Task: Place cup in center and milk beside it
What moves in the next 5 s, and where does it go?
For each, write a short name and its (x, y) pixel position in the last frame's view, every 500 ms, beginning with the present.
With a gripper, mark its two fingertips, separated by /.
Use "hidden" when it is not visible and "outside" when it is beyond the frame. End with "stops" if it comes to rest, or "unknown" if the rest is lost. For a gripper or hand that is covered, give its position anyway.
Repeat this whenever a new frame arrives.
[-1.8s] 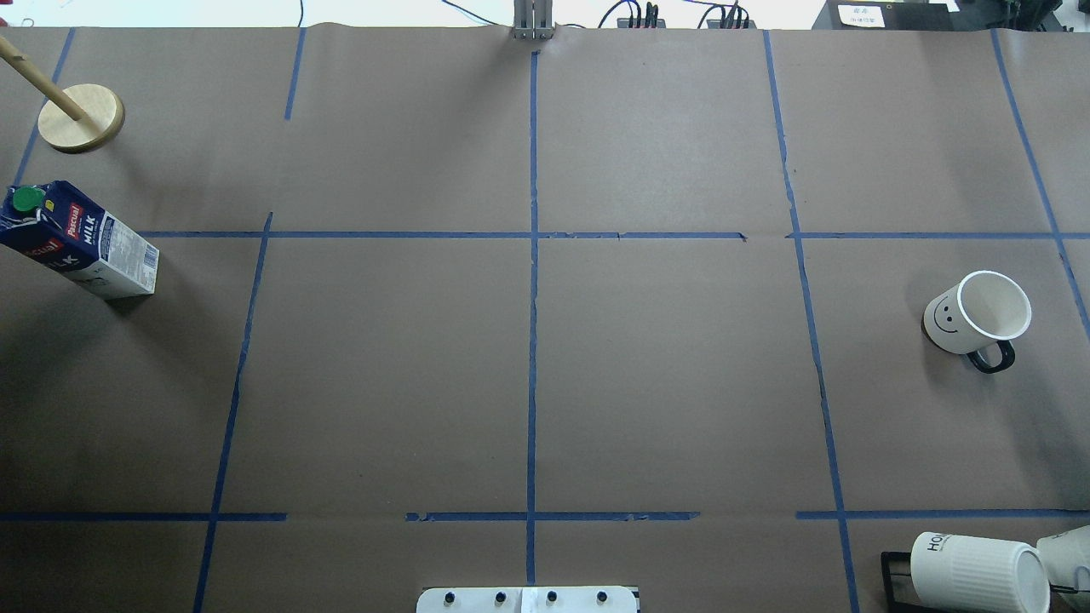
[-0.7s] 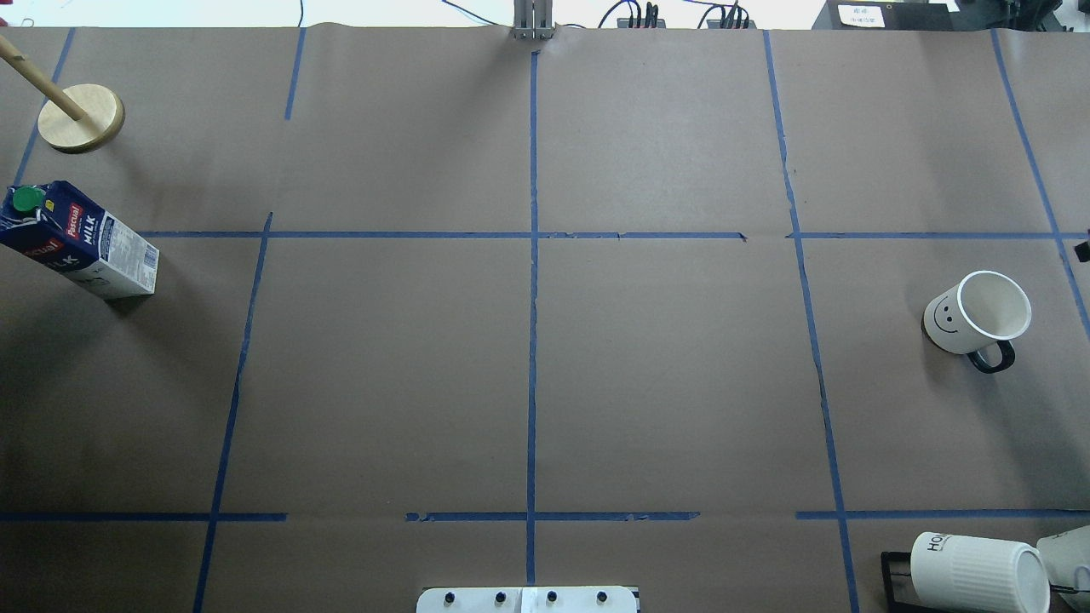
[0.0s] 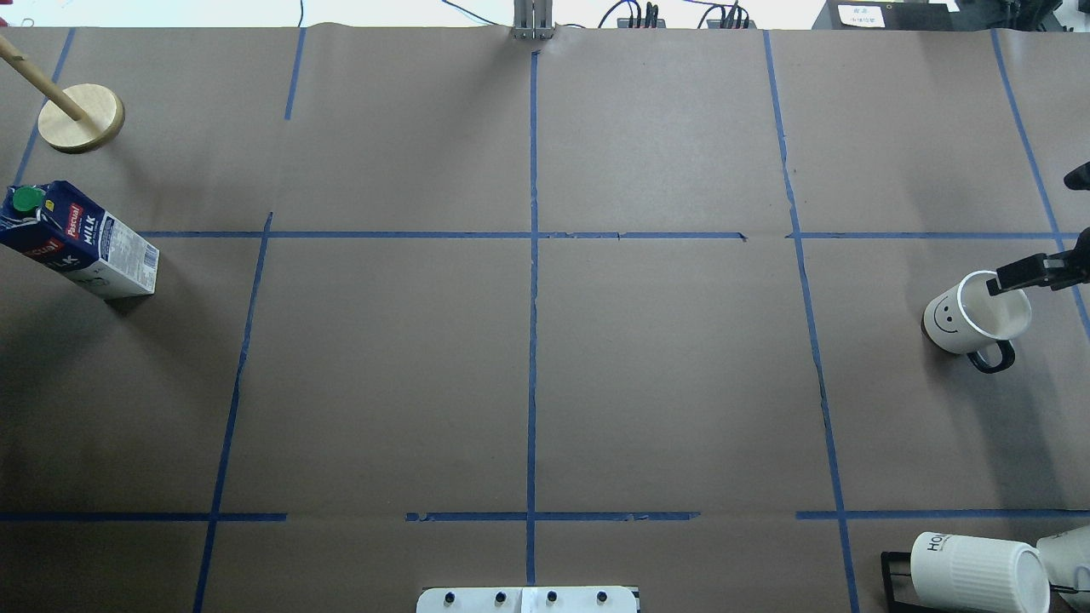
white smiley mug with black handle: (978, 317) (978, 317) (958, 305) (811, 246) (668, 209) (583, 224) (559, 245) (559, 254) stops
robot's right gripper: (979, 297)/(1035, 291) (978, 316)/(1020, 312) (970, 298)/(973, 297) (862, 227)/(865, 227) (693, 223)/(696, 224) (597, 231)/(601, 231) (582, 259)/(585, 260) (570, 258)/(591, 263) (566, 186)/(631, 205) (722, 118)/(795, 129) (957, 136)/(1026, 129)

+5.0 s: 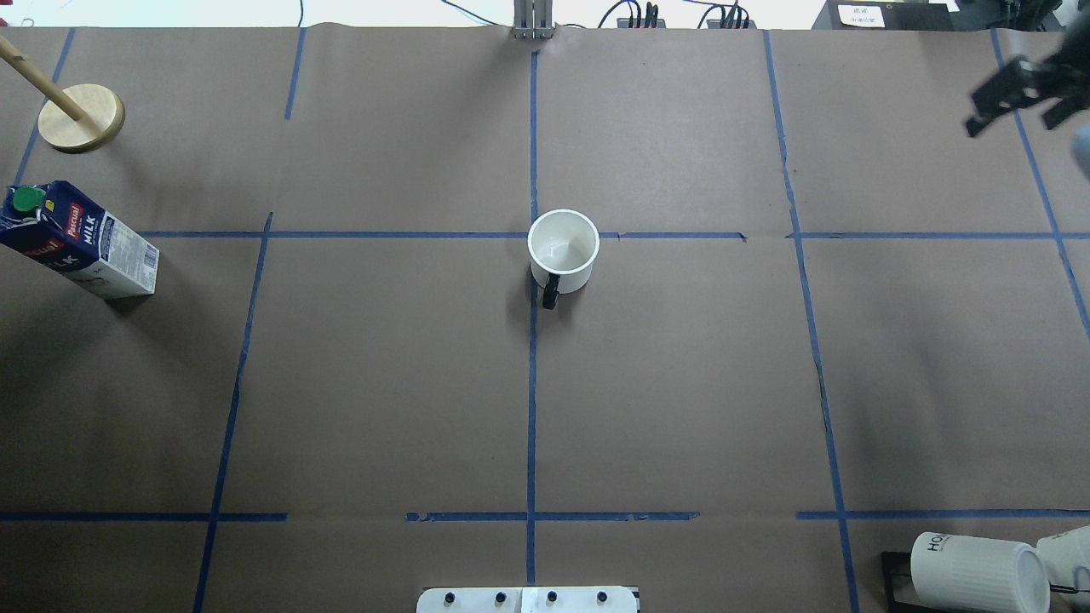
blue milk carton with green cap: (82, 240) (82, 240) (82, 240) (82, 240) (97, 224) (113, 206) (185, 194) (335, 191) (475, 237) (488, 244) (489, 245)
robot's left gripper: outside outside outside outside/(52, 195) (0, 211)/(70, 208) (46, 206)/(79, 206) (114, 139)/(147, 139) (323, 164)/(356, 162) (448, 208)/(481, 204) (464, 220)/(496, 218) (441, 214)/(514, 209)
robot's right gripper: (961, 137)/(1030, 130) outside outside outside outside outside outside stops

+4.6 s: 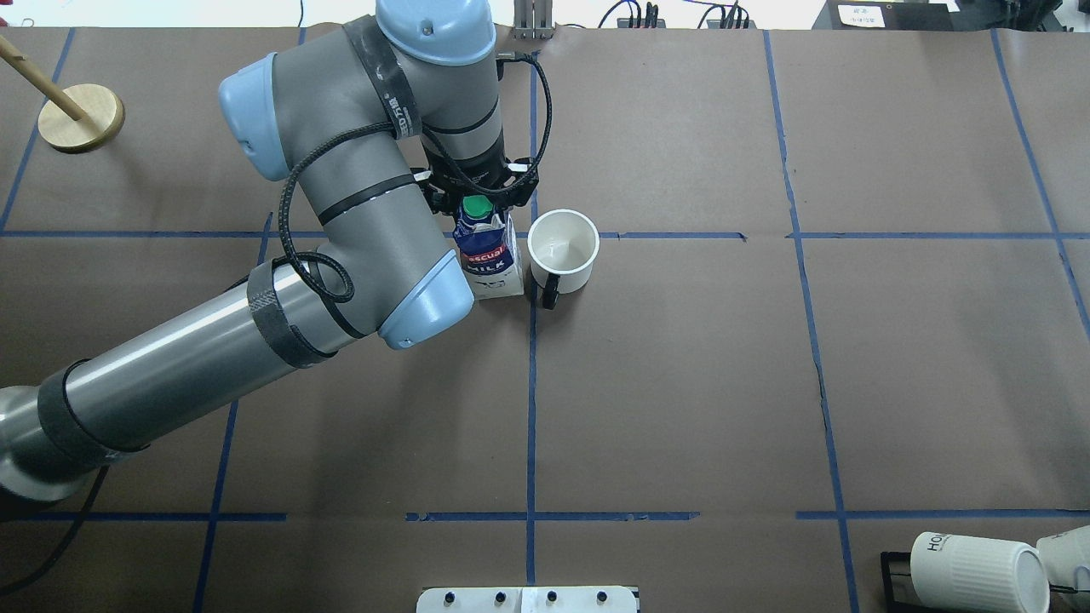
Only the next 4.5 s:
robot's left gripper: (464, 221)/(496, 218) (438, 208)/(511, 203) (282, 147)/(358, 154) (0, 128)/(67, 152) outside outside outside stops

